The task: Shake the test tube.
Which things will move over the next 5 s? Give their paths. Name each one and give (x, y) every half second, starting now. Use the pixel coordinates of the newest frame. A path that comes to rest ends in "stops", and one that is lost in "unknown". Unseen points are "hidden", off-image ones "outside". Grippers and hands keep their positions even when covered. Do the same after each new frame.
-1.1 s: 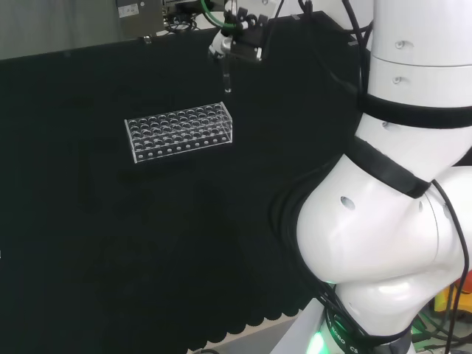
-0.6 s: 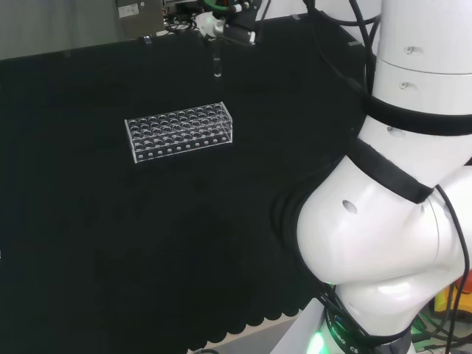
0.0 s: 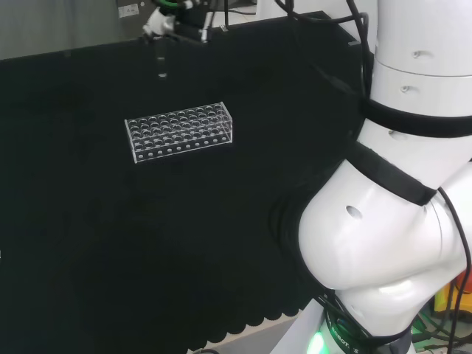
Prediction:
clear glass test tube: (160, 57) (163, 58) (229, 54) (262, 50) (217, 57) (167, 65) (181, 65) (241, 55) (251, 51) (193, 62) (142, 66)
robot's hand: (153, 34) (151, 35) (222, 33) (260, 29) (212, 36) (147, 44) (174, 43) (234, 35) (241, 31) (186, 40) (135, 42)

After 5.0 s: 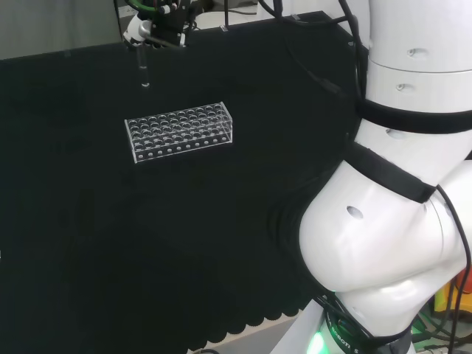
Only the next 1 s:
clear glass test tube: (142, 66) (170, 64) (222, 54)
robot's hand: (135, 42) (159, 42) (211, 34)

